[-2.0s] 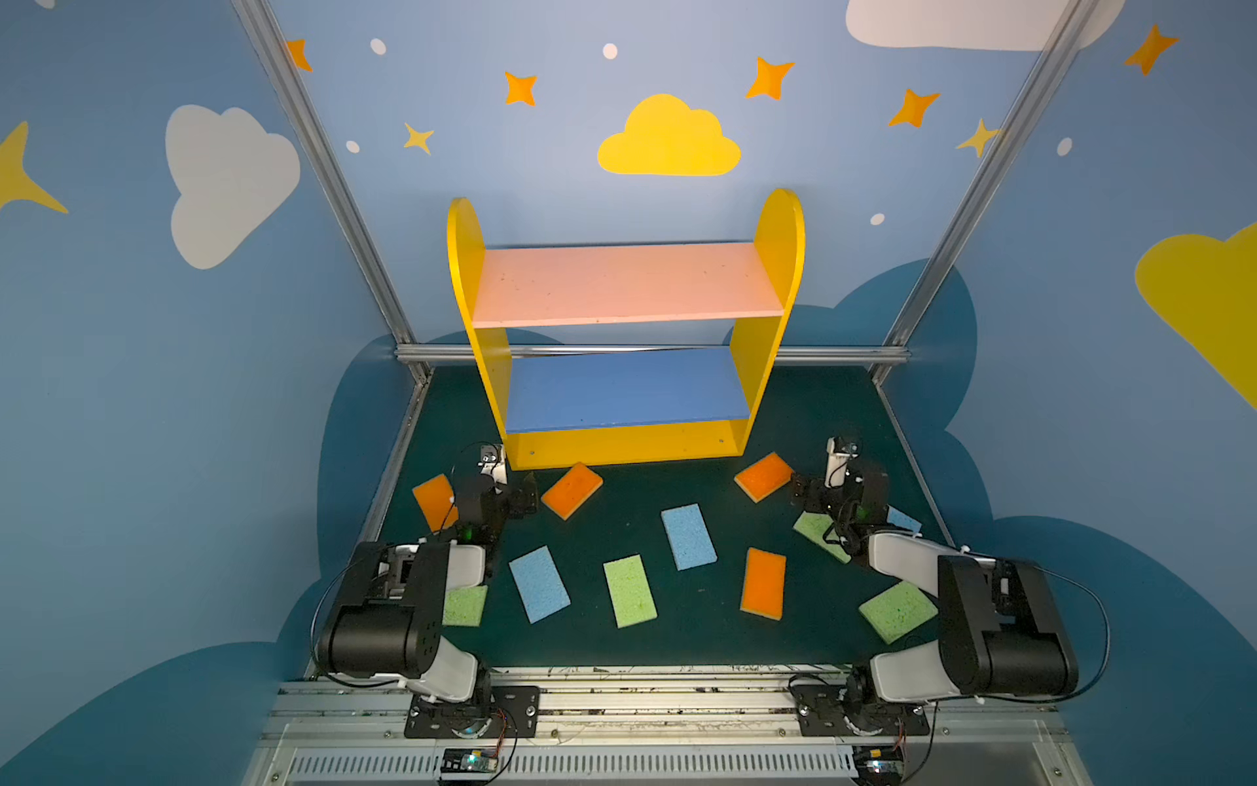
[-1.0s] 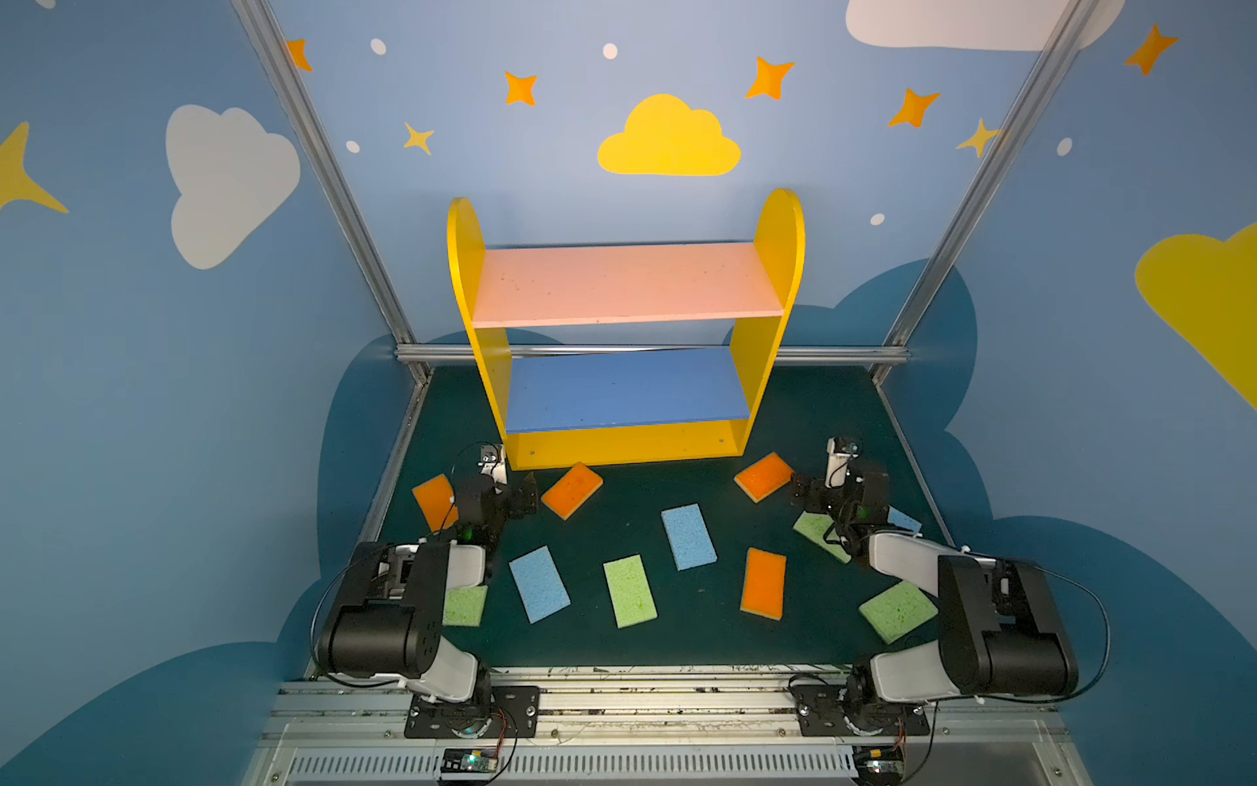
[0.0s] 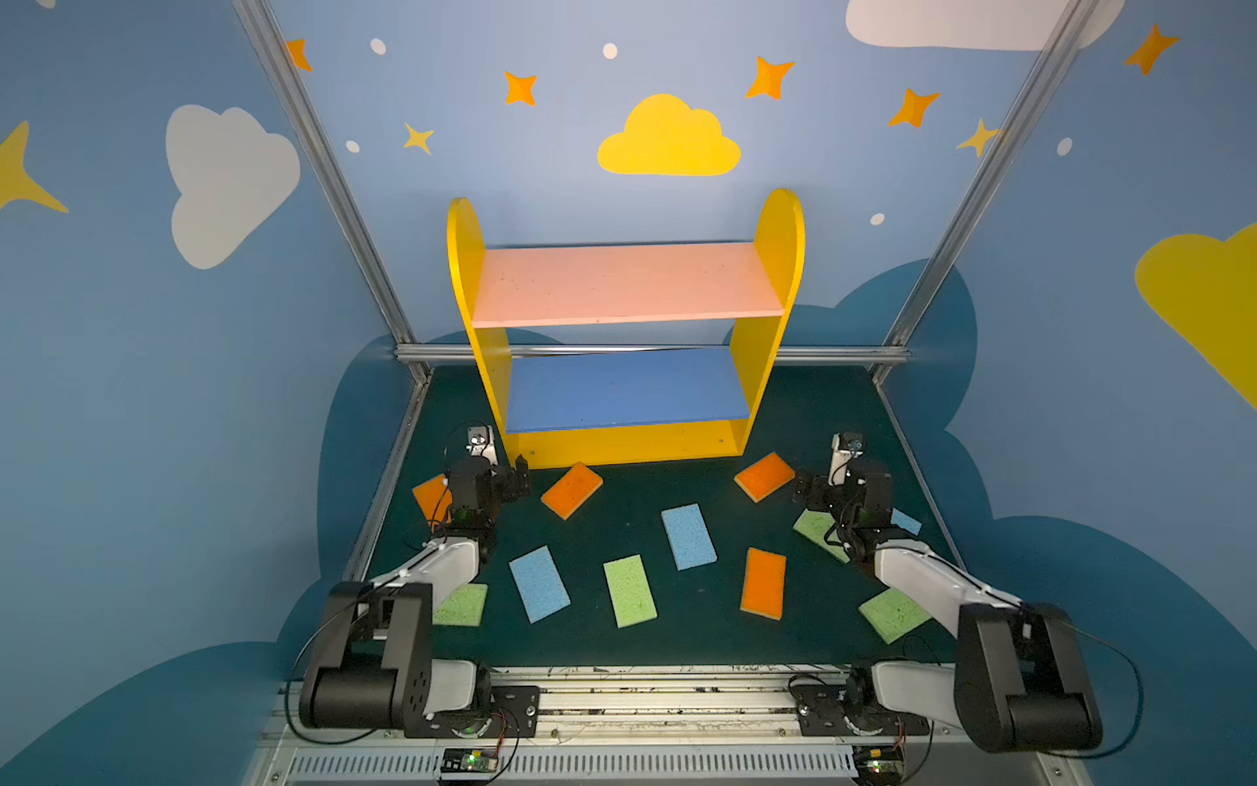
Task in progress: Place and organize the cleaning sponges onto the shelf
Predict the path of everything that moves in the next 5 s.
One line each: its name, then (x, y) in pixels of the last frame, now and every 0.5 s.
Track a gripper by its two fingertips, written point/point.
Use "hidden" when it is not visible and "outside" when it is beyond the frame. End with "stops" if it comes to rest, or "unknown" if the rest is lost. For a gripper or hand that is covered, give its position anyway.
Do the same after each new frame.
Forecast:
green sponge: (631, 589) (631, 589) (631, 589) (631, 589) (631, 589) (631, 589) (640, 571) (631, 498) (640, 489) (634, 483) (624, 471)
robot's left gripper: (471, 460)/(520, 456) (529, 437)/(584, 444) (554, 513)/(598, 511) (583, 576)/(612, 572) (600, 600)/(622, 595) (610, 602)/(627, 598) (624, 577)/(625, 576) (621, 508)/(622, 507) (629, 497)/(629, 497) (618, 494)/(627, 488) (563, 526)/(598, 508)
robot's right gripper: (802, 470)/(849, 476) (803, 459)/(844, 469) (752, 506)/(775, 506) (731, 533)/(750, 534) (713, 539)/(732, 545) (700, 523)/(719, 528) (699, 522)/(717, 527) (685, 513)/(696, 519) (669, 508)/(674, 513) (658, 503)/(658, 503) (643, 496)/(643, 496)

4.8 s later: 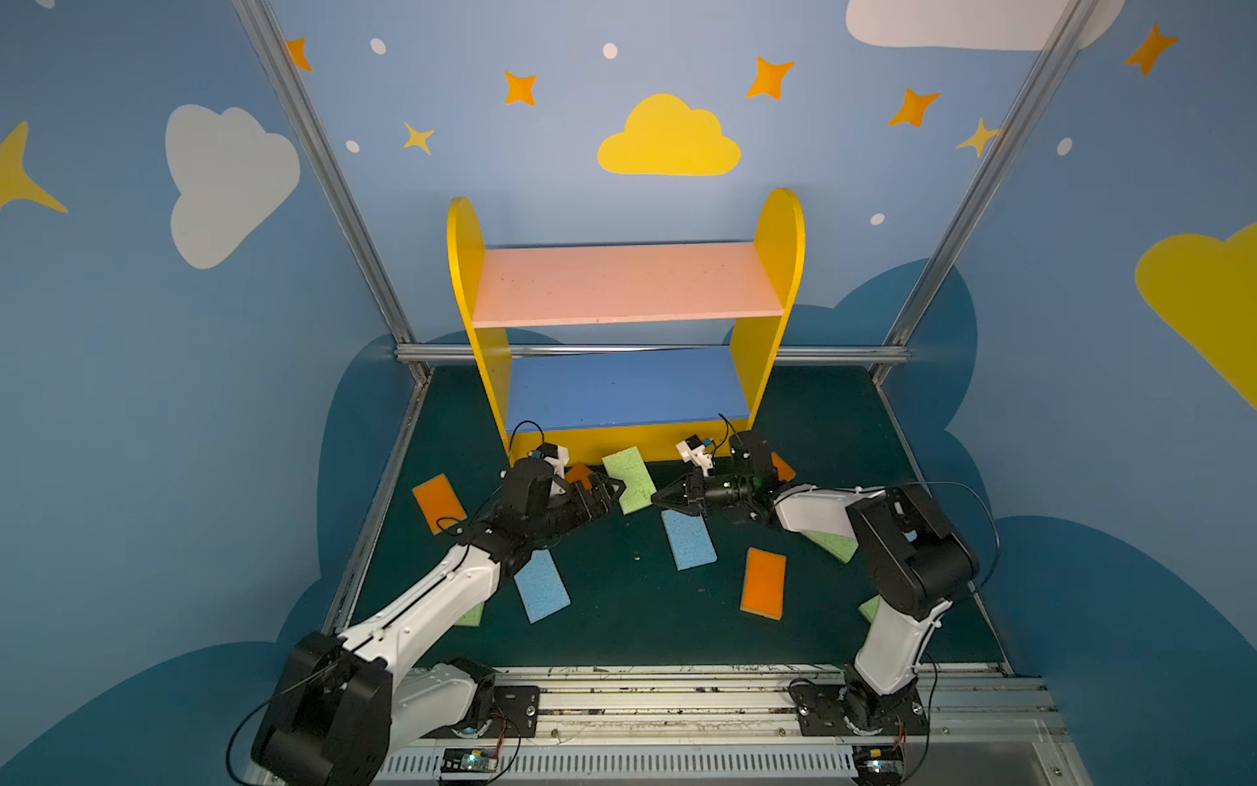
green sponge: (631, 479) (617, 462) (603, 445) (589, 438) (574, 437) (560, 436) (547, 435) (536, 435) stops
robot's left gripper: (590, 507)/(623, 488) (544, 548)/(580, 530) (534, 558)/(572, 539) (528, 557)/(567, 538) (521, 551)/(561, 532) (504, 549)/(545, 528) stops
robot's right gripper: (651, 500)/(652, 501) (629, 482)/(629, 482) (617, 463)/(617, 464) (604, 454)/(604, 454) (587, 456)/(587, 456) (573, 450)/(573, 450) (555, 450)/(555, 451) (548, 452)/(549, 452) (545, 448)/(548, 455) (546, 446)/(554, 461) (562, 460)/(576, 473)

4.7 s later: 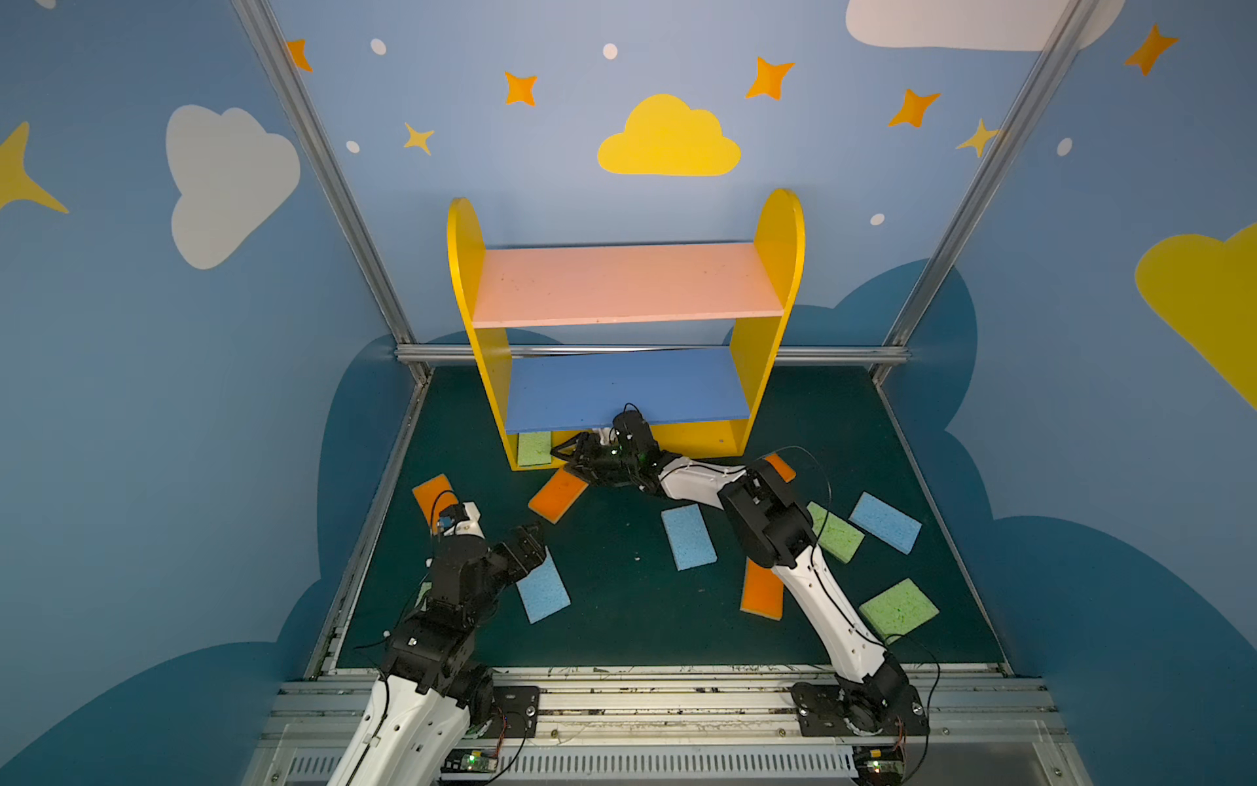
green sponge: (829, 533) (829, 533) (829, 533) (833, 534) (851, 536) (841, 534) (782, 529) (723, 524) (676, 521) stops
blue sponge: (689, 536) (689, 536) (689, 536) (689, 536) (689, 536) (686, 538) (670, 544) (653, 549) (641, 555) stops
robot's left gripper: (502, 549)/(541, 526) (513, 543)/(552, 521) (572, 538)/(615, 528) (609, 535)/(652, 530) (618, 542)/(661, 537) (626, 543)/(668, 538) (618, 535)/(659, 527) (598, 538)/(639, 529) (626, 535)/(627, 535) (660, 538)/(661, 538) (665, 538)/(666, 538)
robot's right gripper: (553, 451)/(565, 466) (576, 470)/(591, 483) (666, 466)/(683, 478) (794, 496)/(808, 519) (816, 492)/(830, 516) (843, 485)/(856, 511) (791, 495)/(805, 518) (674, 506)/(693, 522) (676, 481)/(691, 496) (707, 471)/(722, 486) (696, 477)/(708, 488)

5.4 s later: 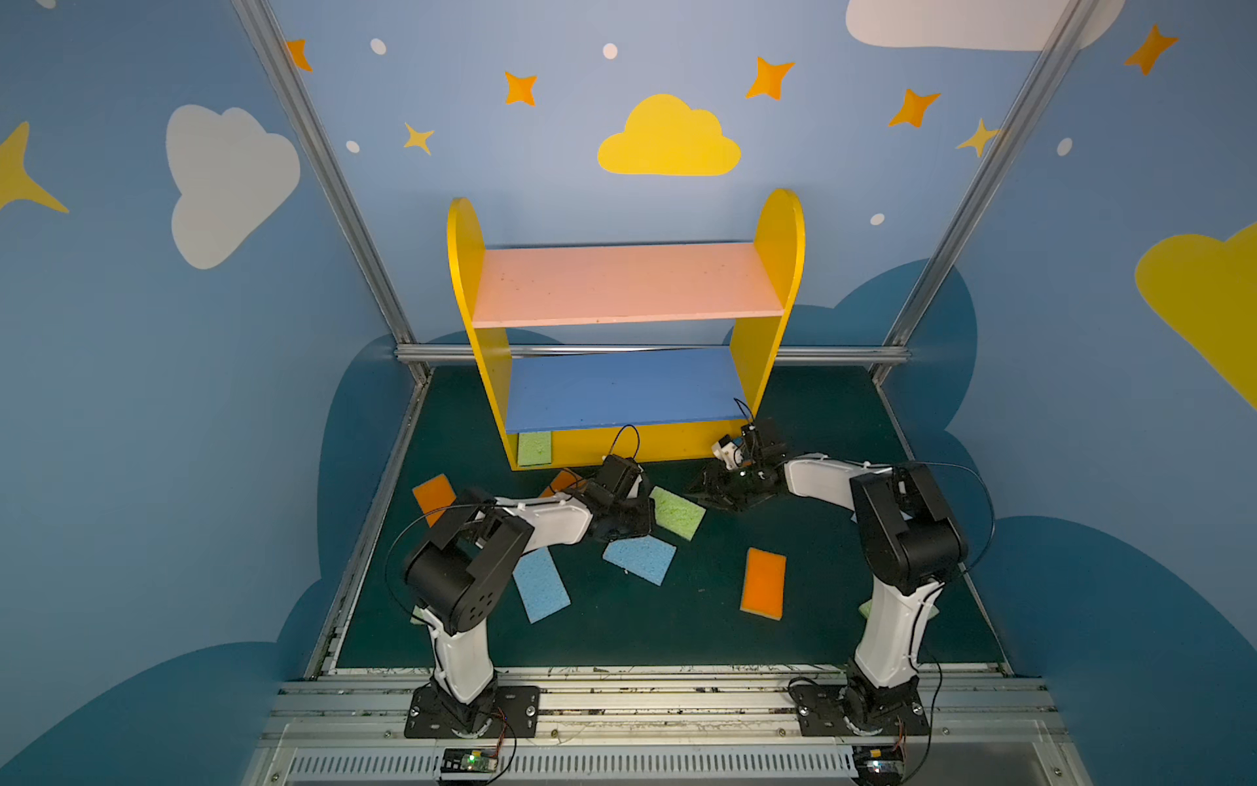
green sponge: (674, 513) (674, 521) (672, 519) (669, 516) (668, 515) (669, 515) (670, 512) (665, 512) (644, 498) (616, 468) (596, 451)
robot's left gripper: (654, 524)/(655, 524) (650, 518)/(650, 518) (648, 523)/(649, 523) (649, 522)/(650, 522) (637, 507)/(655, 505) (645, 538)/(654, 537) (653, 535)/(661, 534) (643, 531)/(665, 529) (598, 519)/(641, 518) (553, 533)/(598, 530) (532, 537)/(577, 530)
robot's right gripper: (684, 493)/(697, 503) (682, 521)/(697, 531) (689, 531)/(700, 542) (695, 533)/(695, 533) (697, 529)/(703, 535) (693, 526)/(706, 537) (686, 522)/(693, 528) (688, 526)/(688, 526) (665, 518)/(666, 518) (628, 484)/(629, 485) (610, 472)/(611, 473)

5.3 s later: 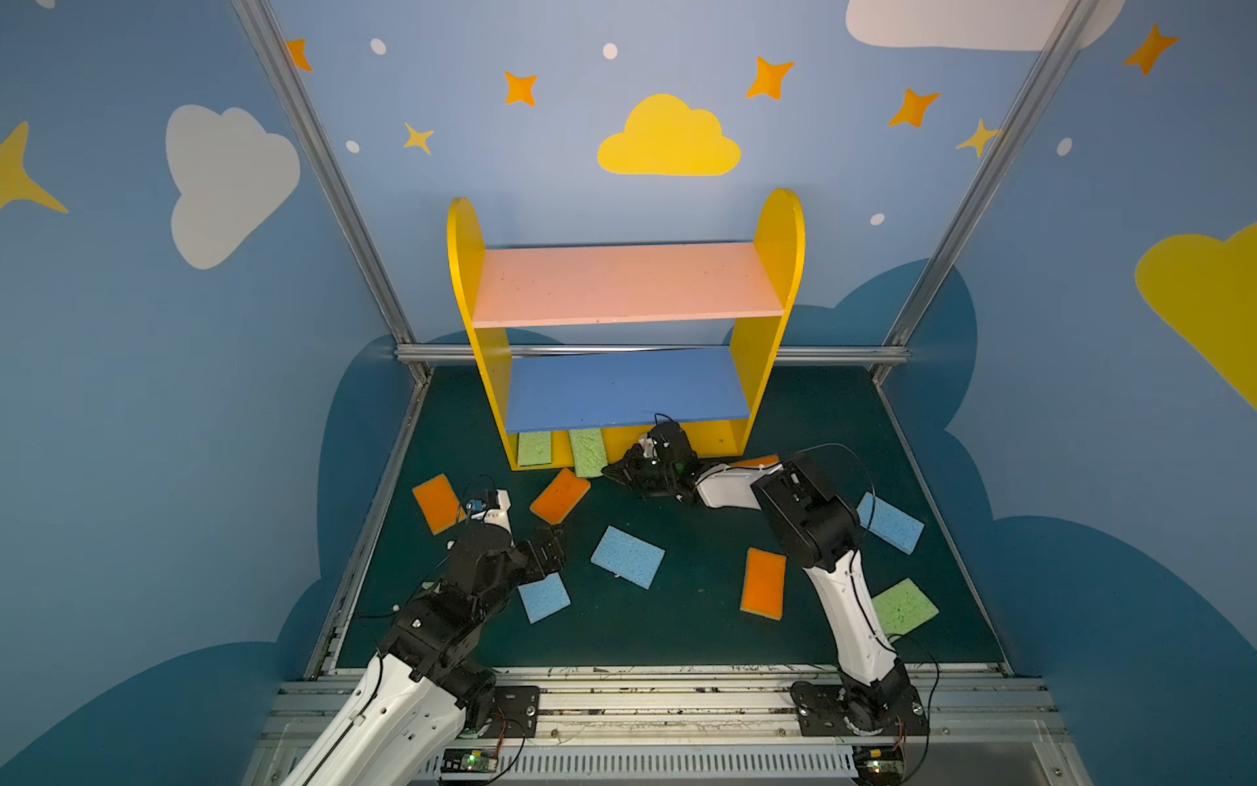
green sponge: (898, 611) (898, 611) (898, 611) (898, 611) (898, 611) (898, 611) (898, 611) (898, 611) (898, 611) (845, 577) (786, 543)
robot's left gripper: (519, 542)/(565, 529) (505, 553)/(549, 532) (503, 555)/(545, 532) (504, 554)/(545, 531) (507, 552)/(548, 531) (515, 548)/(556, 529) (582, 530)/(628, 525) (662, 514)/(707, 517) (679, 524)/(724, 527) (674, 531)/(718, 535) (658, 536)/(702, 538)
robot's right gripper: (602, 471)/(602, 471) (593, 458)/(594, 459) (583, 456)/(586, 460) (579, 454)/(581, 458) (573, 447)/(582, 460) (596, 467)/(608, 479) (690, 473)/(704, 484) (810, 527)/(827, 548) (859, 572)/(878, 609) (838, 545)/(850, 576) (752, 513)/(767, 536)

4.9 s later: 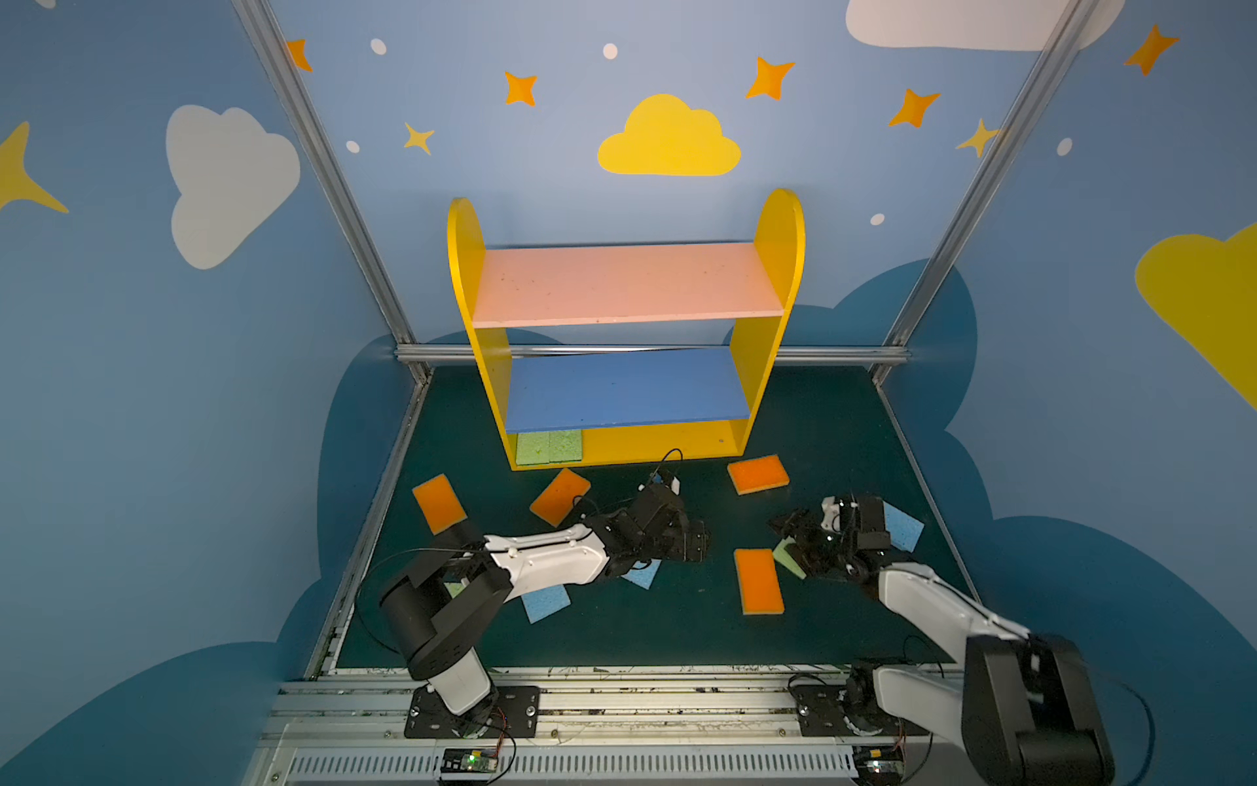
green sponge: (803, 550) (725, 520) (689, 517) (689, 517) (689, 517) (693, 517) (695, 516) (698, 514) (693, 511) (682, 506) (670, 495)
robot's left gripper: (664, 535)/(708, 537) (634, 539)/(679, 539) (619, 541)/(651, 539) (657, 529)/(658, 529) (664, 539)/(664, 539) (672, 542)/(673, 542) (676, 542)/(677, 542) (675, 542)/(678, 542) (642, 545)/(673, 543) (625, 539)/(662, 537) (583, 531)/(628, 524)
robot's right gripper: (769, 521)/(784, 546) (683, 504)/(699, 521) (664, 499)/(680, 514) (699, 504)/(708, 516) (708, 512)/(719, 526) (700, 532)/(711, 544) (701, 535)/(709, 545) (708, 542)/(708, 542) (708, 541)/(708, 542) (693, 532)/(693, 533) (675, 518)/(676, 518)

